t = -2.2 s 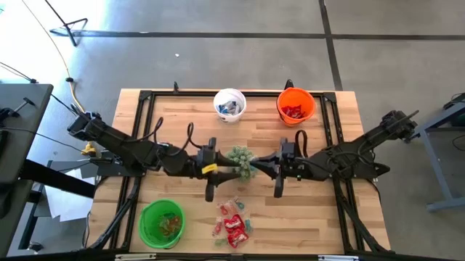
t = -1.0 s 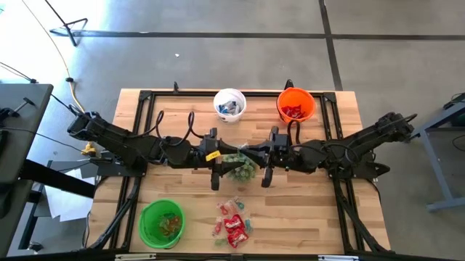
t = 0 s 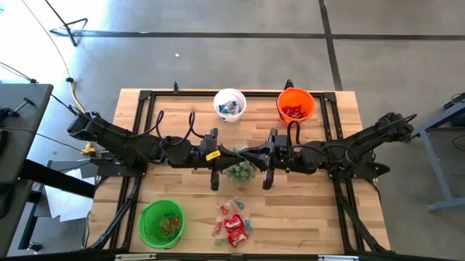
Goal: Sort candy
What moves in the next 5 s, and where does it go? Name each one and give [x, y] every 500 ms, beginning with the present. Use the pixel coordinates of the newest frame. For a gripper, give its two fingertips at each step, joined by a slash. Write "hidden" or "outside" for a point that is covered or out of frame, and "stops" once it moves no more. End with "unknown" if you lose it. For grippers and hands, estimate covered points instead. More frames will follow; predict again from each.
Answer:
teal wrapped candy: [238, 152] [240, 158] [196, 184] [166, 223] hidden [173, 234] stops
robot's left gripper: [244, 159]/[244, 159] [240, 162]/[240, 162] [196, 189]/[196, 189] [160, 229]/[160, 229] [167, 233]/[167, 238] [204, 208]/[205, 215] [216, 186]/[217, 191] [209, 201]/[210, 207] [204, 210]/[204, 216] stops
robot's right gripper: [241, 152]/[241, 151] [243, 161]/[245, 150] [265, 178]/[263, 167] [271, 193]/[270, 184] [271, 195]/[270, 186] [283, 193]/[288, 185] [272, 204]/[279, 198] [244, 228]/[251, 225] [248, 222]/[254, 219] [253, 219]/[258, 217] [255, 221]/[255, 220]

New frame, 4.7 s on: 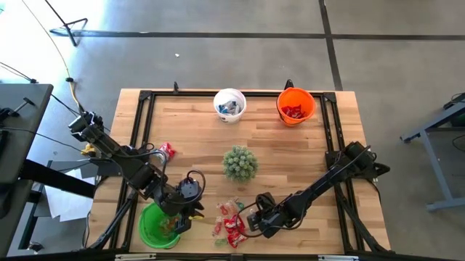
teal wrapped candy: [248, 225] [246, 219] [240, 189] [238, 175] [238, 170] [239, 170] [235, 171] [221, 180] [178, 217] hidden hidden
robot's left gripper: [203, 210]/[203, 217] [203, 210]/[203, 217] [226, 194]/[226, 201] [235, 171]/[236, 177] [238, 165]/[239, 171] [238, 169]/[238, 169] [238, 168]/[238, 168] [221, 178]/[221, 178] [172, 222]/[172, 222] [160, 215]/[161, 218] [182, 223]/[181, 229]
robot's right gripper: [255, 219]/[257, 218] [250, 222]/[250, 222] [241, 190]/[241, 190] [239, 178]/[239, 178] [238, 175]/[238, 175] [238, 176]/[238, 176] [237, 178]/[240, 173] [244, 196]/[244, 188] [252, 201]/[254, 195] [256, 201]/[259, 195] [253, 215]/[258, 209]

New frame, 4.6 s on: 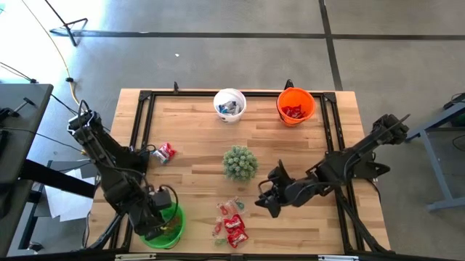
teal wrapped candy: [240, 204] [240, 204] [240, 204] [240, 204] [240, 204] [239, 204] [235, 203] [224, 197] [214, 191] [218, 184] [221, 182]
robot's left gripper: [160, 216]/[161, 220] [189, 219]/[188, 225] [200, 205]/[200, 210] [201, 203]/[201, 209] [201, 203]/[201, 209] [201, 203]/[201, 209] [201, 203]/[201, 209] [202, 203]/[201, 209] [210, 195]/[210, 201] [216, 187]/[216, 192] [216, 184]/[217, 190]
robot's right gripper: [256, 203]/[260, 198] [251, 217]/[256, 211] [244, 212]/[248, 205] [240, 206]/[243, 199] [240, 205]/[244, 199] [238, 210]/[243, 205] [240, 205]/[241, 204] [234, 208]/[234, 208] [219, 194]/[219, 194] [222, 186]/[222, 186] [226, 187]/[226, 187]

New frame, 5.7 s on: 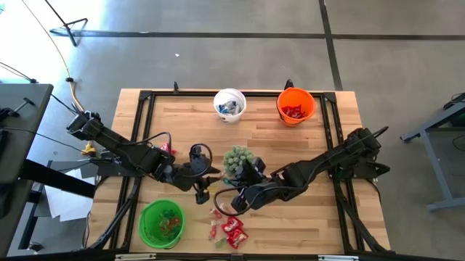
teal wrapped candy: [226, 180] [230, 174] [228, 173] [227, 172] [225, 172] [225, 171] [224, 170] [220, 171] [202, 178] [178, 193] [173, 205]
robot's left gripper: [221, 173]/[222, 178] [224, 170]/[225, 175] [225, 168]/[226, 174] [226, 169]/[226, 170] [225, 172]/[225, 172] [225, 172]/[225, 172] [224, 172]/[224, 172] [224, 173]/[224, 173] [206, 180]/[206, 180] [160, 212]/[160, 212] [156, 217]/[157, 220]
robot's right gripper: [230, 181]/[230, 181] [230, 173]/[230, 173] [230, 172]/[230, 172] [229, 174]/[229, 174] [228, 180]/[228, 180] [231, 178]/[231, 178] [229, 175]/[229, 175] [227, 175]/[230, 170] [237, 179]/[240, 173] [253, 195]/[256, 188] [255, 199]/[259, 192]

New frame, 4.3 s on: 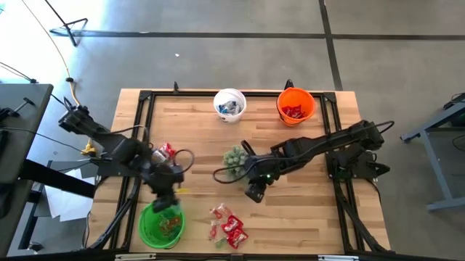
teal wrapped candy: [179, 188] [175, 200] [170, 212] [166, 224] stops
robot's left gripper: [177, 203]/[177, 203] [155, 220]/[155, 221] [161, 216]/[161, 221] [186, 198]/[185, 204] [208, 199]/[207, 204] [214, 211]/[213, 215] [219, 212]/[217, 217] stops
robot's right gripper: [250, 189]/[253, 183] [256, 200]/[259, 193] [254, 199]/[258, 193] [270, 207]/[275, 200] [295, 210]/[300, 203] [303, 213]/[307, 205] stops

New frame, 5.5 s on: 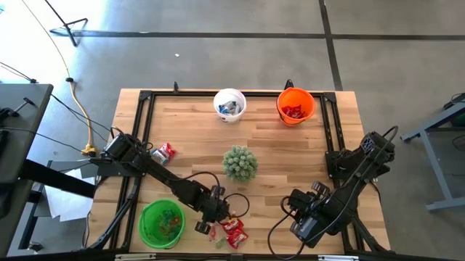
robot's left gripper: [220, 213]/[218, 217] [212, 217]/[209, 222] [216, 215]/[214, 220] [217, 218]/[217, 219] [209, 214]/[209, 214] [176, 218]/[176, 218] [160, 221]/[160, 222] [182, 215]/[180, 221] [212, 207]/[210, 212] [223, 213]/[220, 218] [230, 211]/[228, 216]

